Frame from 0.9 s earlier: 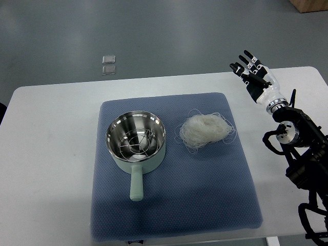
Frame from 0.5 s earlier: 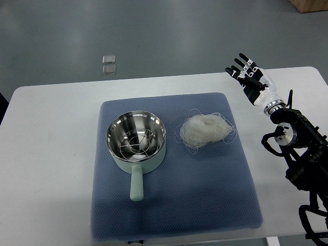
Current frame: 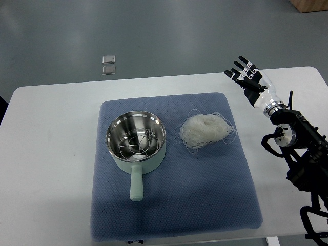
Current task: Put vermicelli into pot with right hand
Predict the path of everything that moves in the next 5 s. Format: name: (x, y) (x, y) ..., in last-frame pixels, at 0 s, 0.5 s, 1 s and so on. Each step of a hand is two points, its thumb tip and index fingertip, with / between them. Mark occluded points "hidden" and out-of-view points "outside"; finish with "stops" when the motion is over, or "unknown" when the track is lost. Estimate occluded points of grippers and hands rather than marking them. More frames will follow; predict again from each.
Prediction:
white vermicelli bundle: (206, 130) (206, 130) (206, 130) (206, 130) (206, 131) (207, 132) (207, 133) (189, 128) (158, 118) (132, 112) (133, 132)
black and white robot hand: (237, 81)/(225, 72) (236, 83)/(224, 74) (221, 84)/(220, 63) (210, 97)/(206, 67) (208, 119)/(189, 89) (210, 130)/(191, 104) (211, 140)/(193, 119) (192, 137)/(174, 116) (160, 126)/(142, 102) (132, 118)/(114, 92) (142, 131)/(111, 113)

